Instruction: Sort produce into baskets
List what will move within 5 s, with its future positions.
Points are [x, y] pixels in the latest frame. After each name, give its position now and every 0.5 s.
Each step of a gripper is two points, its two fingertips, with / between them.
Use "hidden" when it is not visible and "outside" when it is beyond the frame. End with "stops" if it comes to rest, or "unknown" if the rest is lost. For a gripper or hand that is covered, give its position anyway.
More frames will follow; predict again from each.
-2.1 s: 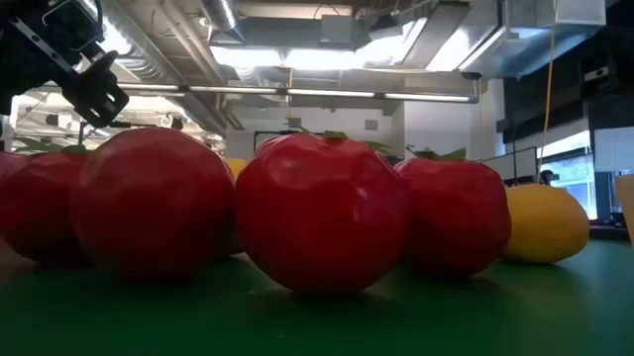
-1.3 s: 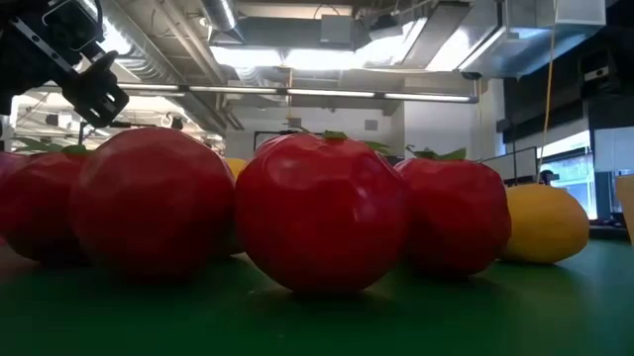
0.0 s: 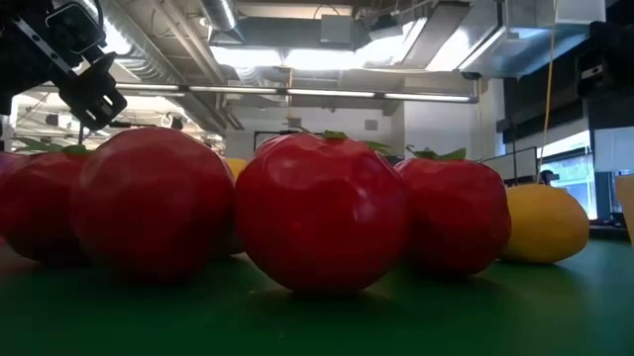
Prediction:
robot's left gripper: [113, 58]/outside [152, 81]/[125, 31] [173, 98]/[163, 61] [170, 41]/outside outside [226, 9]/outside [224, 51]/[220, 12] [223, 65]/[219, 28] [223, 70]/[220, 37] stops
robot's right gripper: outside/[598, 21] outside [564, 13]/[539, 43] outside/[528, 5] outside [496, 42]/[486, 58] [464, 105]/[451, 112] [440, 137]/[428, 138] [433, 133]/[423, 137] [444, 149]/[428, 157] [435, 159]/[417, 164]

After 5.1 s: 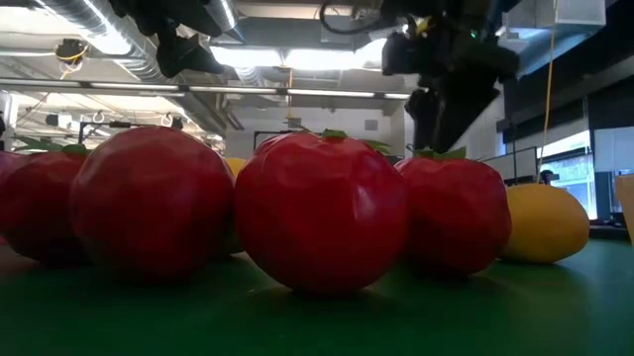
robot's left gripper: [222, 71]/[220, 38] [222, 71]/[220, 38] [222, 71]/[220, 38] [220, 73]/[218, 40] [211, 83]/[210, 51] stops
robot's right gripper: [430, 149]/[414, 155] [410, 139]/[400, 139] [431, 144]/[416, 146] [422, 152]/[418, 152] [432, 156]/[424, 165] [435, 199]/[423, 198] [421, 207]/[411, 207] [421, 206]/[414, 206] [431, 178]/[423, 181] [466, 127]/[455, 144] [574, 43]/[543, 81]

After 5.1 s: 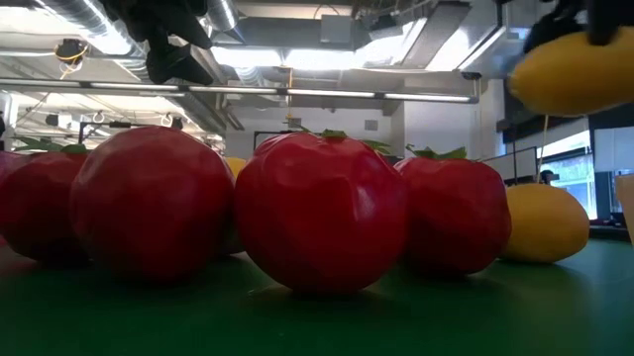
yellow lemon: [579, 72] [623, 79] hidden hidden hidden hidden hidden hidden hidden hidden hidden
robot's right gripper: [602, 42]/[569, 78] outside outside outside outside outside outside outside/[563, 30] [499, 73]/[460, 105] [528, 153]/[474, 178] [561, 213]/[500, 217]

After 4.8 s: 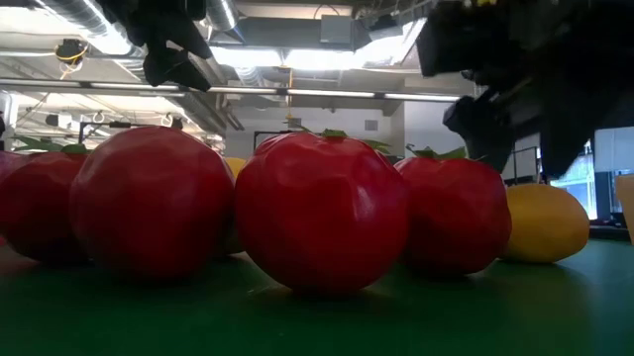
yellow lemon: [538, 223] [539, 222] [538, 223] [535, 214] [532, 204] [544, 135] hidden hidden hidden hidden hidden
robot's right gripper: [550, 174]/[486, 192] [546, 213]/[486, 218] [534, 261]/[481, 249] [511, 253]/[485, 246] [517, 235]/[492, 231] [535, 155]/[512, 165] outside outside outside outside outside

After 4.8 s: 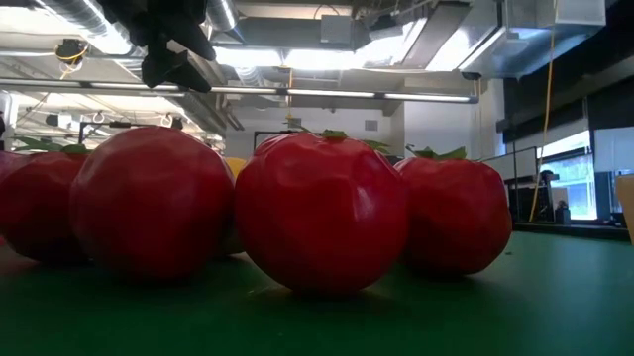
red tomato: [449, 216] [449, 216] [449, 216] [449, 216] [449, 216] [449, 216] [466, 216] [475, 216] stops
robot's right gripper: outside outside outside outside [462, 30]/[461, 58] [392, 149]/[388, 161] [372, 182]/[369, 200] [389, 238]/[387, 235] [388, 235]/[386, 232] [400, 192]/[396, 194] [485, 165]/[468, 169]

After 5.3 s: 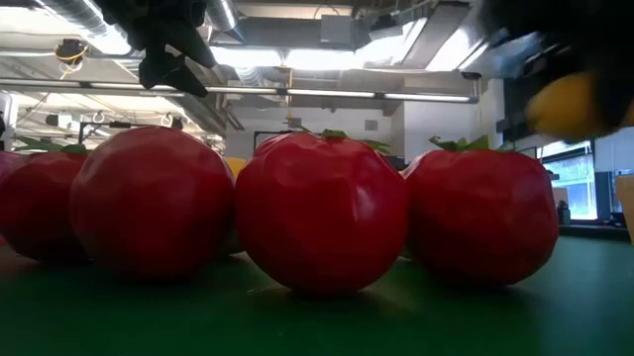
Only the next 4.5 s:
robot's left gripper: [206, 95]/[213, 69] [206, 95]/[213, 69] [208, 105]/[215, 81] [210, 117]/[217, 96] stops
robot's right gripper: [616, 121]/[580, 133] outside outside outside outside [530, 50]/[516, 98] [353, 136]/[378, 154] [393, 162]/[375, 153] [358, 161]/[326, 146] [357, 181]/[323, 165]

